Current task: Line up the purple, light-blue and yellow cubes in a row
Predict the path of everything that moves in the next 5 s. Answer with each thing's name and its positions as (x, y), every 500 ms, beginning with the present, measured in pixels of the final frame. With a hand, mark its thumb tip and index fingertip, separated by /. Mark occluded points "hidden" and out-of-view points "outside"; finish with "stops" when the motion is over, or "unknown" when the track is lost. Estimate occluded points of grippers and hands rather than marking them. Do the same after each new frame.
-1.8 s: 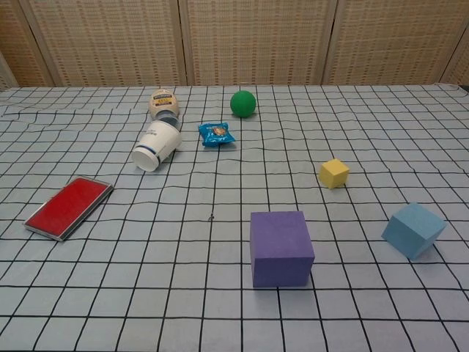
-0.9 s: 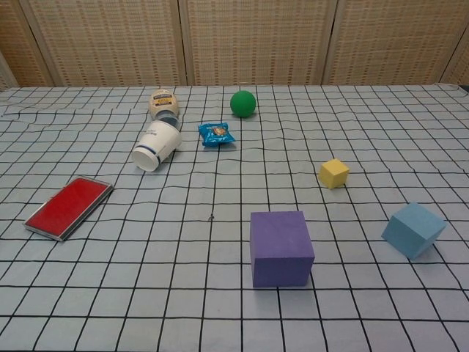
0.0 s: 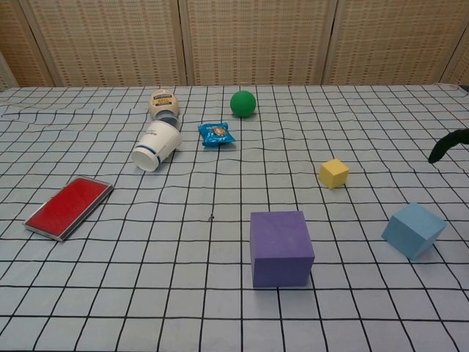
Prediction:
light-blue cube: (413, 230) (413, 230) (413, 230) (406, 229) (382, 228) (359, 231) (362, 240) (350, 242) (336, 242) (329, 246) (324, 249)
robot hand: (468, 199)/(431, 161) (446, 232)/(400, 192) (436, 237)/(400, 203) (421, 239)/(393, 208) (395, 238)/(373, 204) (369, 242)/(352, 205) (370, 251)/(358, 213) (357, 253)/(349, 216) (340, 252)/(333, 217) (330, 256)/(324, 221) (325, 259)/(317, 223)

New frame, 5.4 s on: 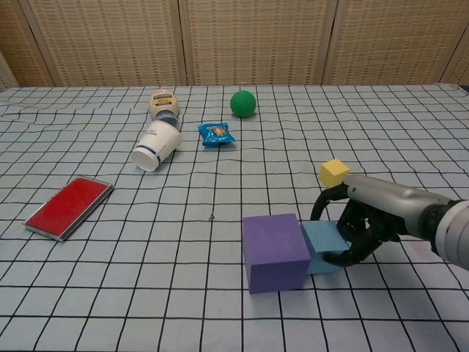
purple cube: (275, 253) (275, 253) (275, 253) (275, 253) (274, 253) (269, 254) (264, 255) stops
light-blue cube: (324, 247) (323, 249) (322, 249) (322, 249) (320, 250) (313, 250) (308, 251) stops
robot hand: (325, 257)/(314, 222) (337, 248)/(316, 198) (371, 213)/(348, 213) (363, 212)/(342, 232) (357, 217)/(337, 238) (350, 220)/(331, 241) (347, 214)/(330, 222) (348, 193)/(331, 174) (344, 177)/(328, 148) (339, 177)/(325, 151) (335, 180)/(321, 155)

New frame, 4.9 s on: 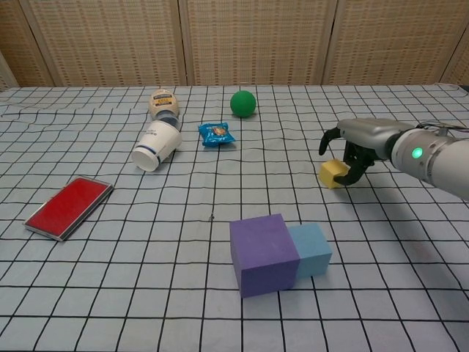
yellow cube: (333, 174) (333, 174) (335, 179) (342, 196) (344, 222) (339, 232) (334, 240) (333, 245) (335, 246) (333, 240) (331, 243)
robot hand: (335, 179)/(321, 153) (332, 181)/(324, 161) (333, 187)/(328, 165) (342, 206)/(334, 182) (343, 233)/(333, 207) (337, 244)/(326, 218) (332, 252)/(321, 225) (331, 256)/(320, 230) (333, 256)/(320, 230) (337, 243)/(315, 216) (348, 235)/(330, 216)

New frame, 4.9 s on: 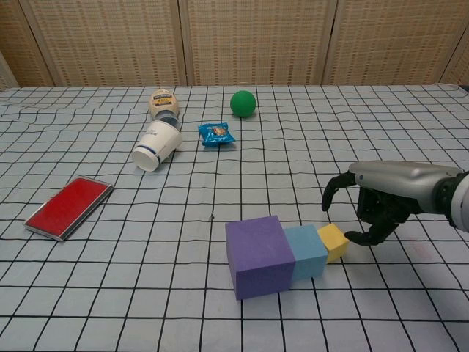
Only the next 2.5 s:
robot hand: (346, 235)/(325, 210) (352, 235)/(339, 233) (351, 236)/(338, 239) (378, 216)/(366, 219) (419, 197)/(408, 203) (423, 210)/(411, 224)

